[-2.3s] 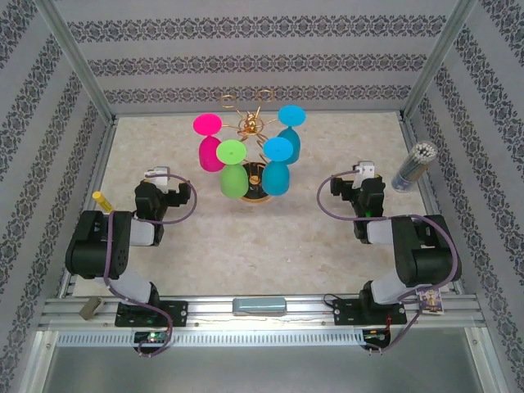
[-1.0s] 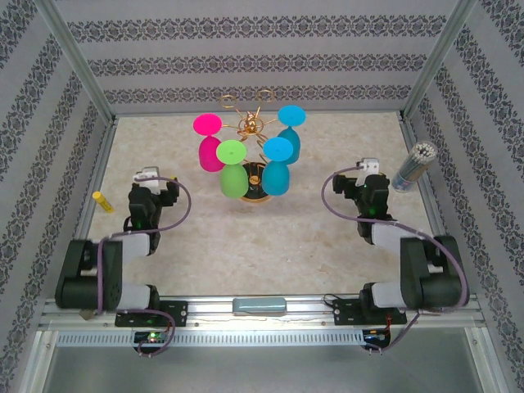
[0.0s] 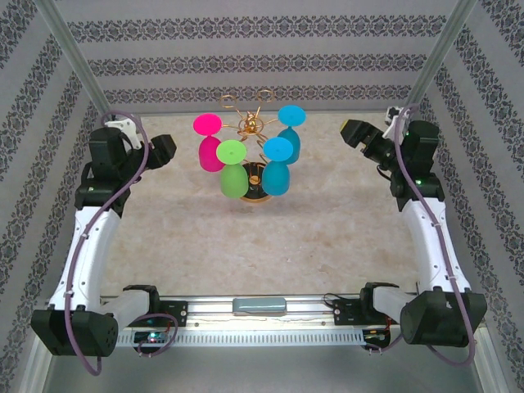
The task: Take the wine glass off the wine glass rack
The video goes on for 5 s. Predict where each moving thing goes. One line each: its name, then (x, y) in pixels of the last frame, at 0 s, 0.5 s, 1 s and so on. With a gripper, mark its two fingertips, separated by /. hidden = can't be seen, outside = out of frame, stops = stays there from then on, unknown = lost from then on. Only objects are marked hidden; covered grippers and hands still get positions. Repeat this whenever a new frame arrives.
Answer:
robot's left gripper: (152, 145)/(171, 140) (159, 151)/(176, 147) (164, 154)/(180, 150) (164, 154)/(180, 150) (165, 154)/(180, 151) (165, 154)/(180, 151) (165, 154)/(180, 151) (170, 154)/(185, 155) (179, 156)/(193, 159) (183, 158)/(198, 161) (184, 158)/(198, 161)
robot's right gripper: (343, 125)/(358, 134) (312, 118)/(320, 126) (303, 114)/(309, 121) (301, 112)/(306, 118) (302, 113)/(304, 117) (302, 112)/(302, 112) (302, 112)/(302, 112) (303, 110)/(303, 110) (297, 112)/(297, 112) (294, 111)/(294, 111) (293, 111)/(293, 111)

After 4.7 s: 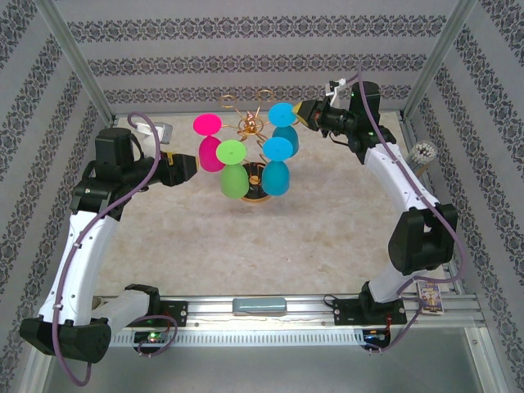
blue plastic wine glass: (284, 130) (284, 131) (284, 133) (294, 140) (303, 150) (311, 167) (299, 202) (285, 227) (277, 239) (273, 234) (272, 228)
robot's left gripper: (184, 158)/(198, 161) (184, 158)/(198, 161) (185, 160)/(199, 163) (194, 164)/(208, 169) (210, 174)/(224, 180) (217, 190)/(233, 196) (221, 210)/(235, 214) (219, 227)/(233, 230) (216, 238)/(231, 240) (216, 251)/(230, 251) (218, 263)/(232, 260)
robot's right gripper: (293, 111)/(293, 111) (292, 111)/(292, 111) (292, 113)/(292, 113) (299, 122)/(299, 122) (317, 129)/(317, 129) (324, 148)/(324, 148) (307, 187)/(307, 187) (285, 227)/(285, 227) (270, 244)/(271, 244) (256, 259)/(256, 259) (252, 260)/(252, 260)

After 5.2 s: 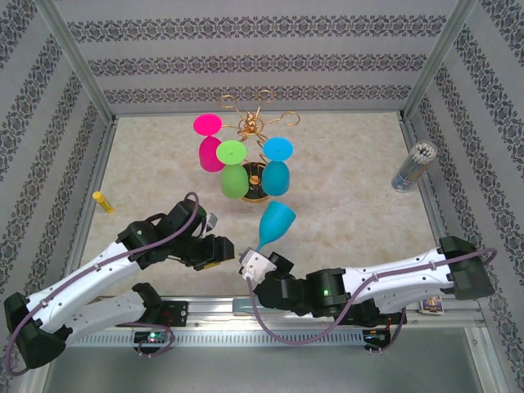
blue plastic wine glass: (273, 227) (274, 224) (272, 223) (273, 223) (276, 229) (279, 235) (279, 238) (281, 234) (287, 225) (285, 228) (284, 230)
robot's left gripper: (221, 262)/(234, 257) (229, 258)/(240, 250) (236, 254)/(245, 246) (241, 252)/(246, 247) (245, 248)/(245, 248) (248, 251)/(248, 250) (253, 246)/(254, 246) (262, 243)/(262, 243) (268, 238)/(268, 238) (265, 236)/(265, 236) (263, 238)/(263, 238)
robot's right gripper: (252, 259)/(252, 259) (250, 258)/(251, 258) (247, 257)/(247, 257) (246, 256)/(246, 256) (245, 259)/(245, 259) (243, 261)/(248, 254) (244, 246)/(253, 236) (268, 211)/(283, 203) (278, 223)/(295, 215) (280, 225)/(288, 222) (282, 225)/(289, 222)

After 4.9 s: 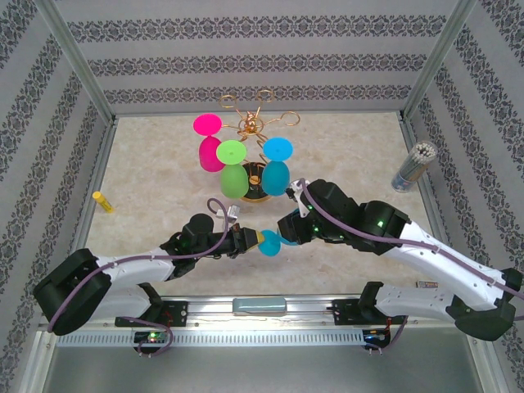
blue plastic wine glass: (284, 230) (285, 226) (294, 220) (313, 202) (318, 189) (314, 185) (315, 187) stops
robot's left gripper: (264, 239)/(264, 239) (262, 237)/(262, 237) (256, 235)/(260, 233) (232, 227)/(238, 226) (219, 224)/(226, 225) (215, 224)/(222, 226) (215, 224)/(222, 225) (214, 224)/(221, 225) (214, 224)/(221, 225) (218, 219)/(225, 220) (228, 207)/(236, 209)
robot's right gripper: (281, 225)/(289, 222) (285, 224)/(285, 224) (290, 222)/(290, 222) (311, 198)/(311, 198) (312, 186)/(312, 186) (306, 180)/(306, 180) (308, 182)/(308, 182) (304, 183)/(311, 182) (304, 180)/(315, 178) (313, 166)/(326, 165) (294, 163)/(306, 166)

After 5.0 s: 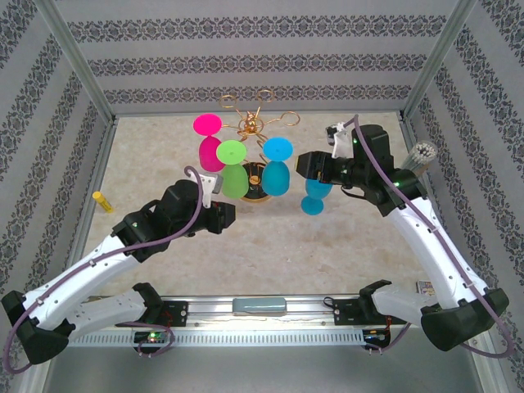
blue plastic wine glass: (277, 167) (277, 167) (277, 167) (277, 167) (276, 167) (274, 167) (277, 164) (281, 163) (280, 161) (280, 158) (281, 155)
robot's right gripper: (296, 164)/(307, 166) (286, 154)/(294, 157) (286, 151)/(293, 155) (288, 151)/(293, 154) (288, 150)/(292, 153) (288, 150)/(291, 151) (289, 150)/(290, 150) (290, 150)/(290, 150) (289, 147)/(289, 147) (290, 143)/(290, 143) (288, 137)/(288, 137)

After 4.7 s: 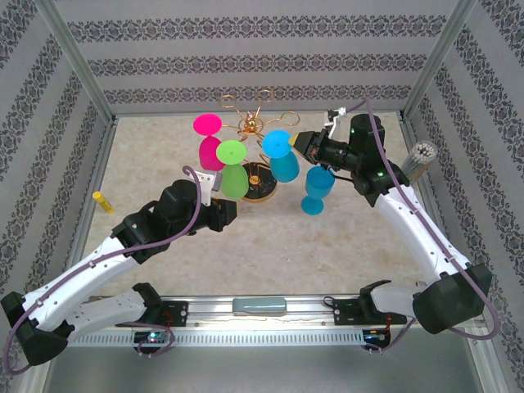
robot's right gripper: (290, 142)/(290, 142) (288, 136)/(288, 136) (288, 135)/(288, 135) (288, 133)/(288, 133) (285, 135)/(285, 135) (279, 136)/(279, 136) (281, 137)/(282, 137) (282, 130)/(282, 130) (276, 130)/(276, 130) (273, 129)/(273, 129) (269, 132)/(269, 132)

